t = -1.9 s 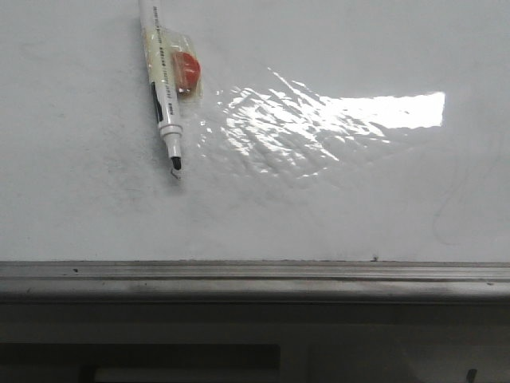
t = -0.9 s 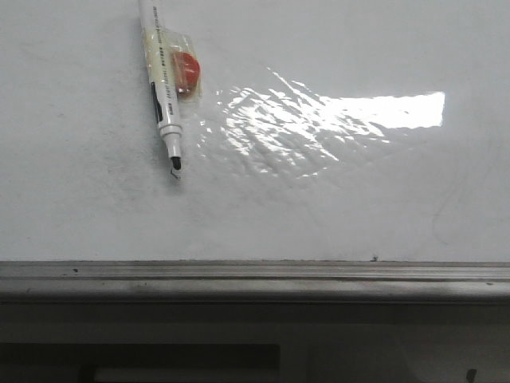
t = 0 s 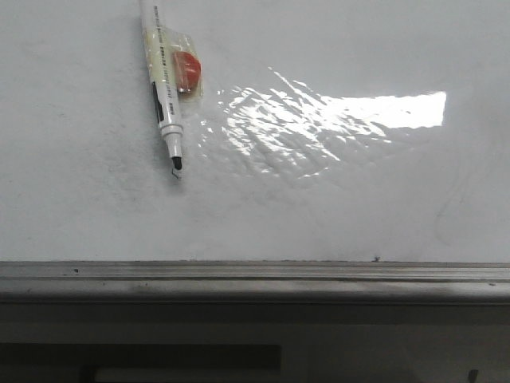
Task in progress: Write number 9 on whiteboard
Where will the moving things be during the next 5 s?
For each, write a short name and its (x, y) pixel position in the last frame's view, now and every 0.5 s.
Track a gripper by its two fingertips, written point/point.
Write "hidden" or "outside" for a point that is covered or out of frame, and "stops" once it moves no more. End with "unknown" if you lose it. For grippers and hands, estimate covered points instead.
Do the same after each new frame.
white marker with taped red magnet: (163, 67) (163, 67) (163, 67) (159, 56) (139, 27) (134, 47) (139, 100) (163, 126) (163, 140) (182, 163) (281, 113)
left gripper: outside outside (177, 104)/(121, 129) (178, 106)/(138, 119) (128, 126)/(125, 101) (98, 172)/(114, 129) (83, 235)/(106, 187) (115, 253)/(138, 202) (111, 272)/(136, 218) (103, 255)/(131, 189) (98, 211)/(127, 130)
right gripper: outside outside outside outside outside outside (265, 60)/(319, 36) (162, 163)/(241, 108) (133, 142)/(200, 108) (144, 128)/(194, 111) (172, 150)/(215, 128)

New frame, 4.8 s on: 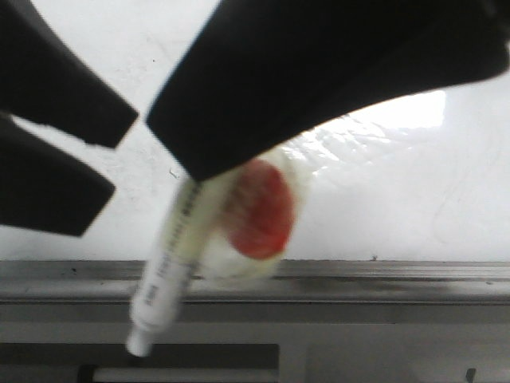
white marker with taped red magnet: (214, 184) (382, 8) (377, 19) (372, 29) (386, 42) (408, 39) (417, 152) (320, 134) (243, 119) (241, 117) (236, 105)
left gripper: (98, 211)/(127, 130) outside outside outside outside outside outside outside (182, 230)/(183, 155) (233, 217)/(216, 163) (232, 212)/(215, 163)
right gripper: (172, 150)/(215, 128) outside outside (361, 4)/(379, 0) (370, 22)/(389, 16) outside (390, 131)/(411, 120) (282, 105)/(312, 95) (195, 84)/(232, 75) (189, 80)/(229, 70) (178, 71)/(227, 57)

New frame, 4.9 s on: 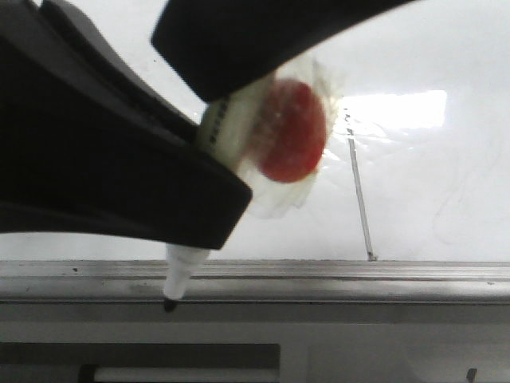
white marker with taped red magnet: (241, 112) (214, 78) (161, 82) (142, 90) (146, 102) (151, 114) stops
left gripper: (237, 219)/(219, 165) (211, 184)/(198, 153) (173, 147)/(144, 77) (163, 125)/(119, 61) (172, 112)/(113, 87) (181, 100)/(108, 112) outside outside outside outside outside

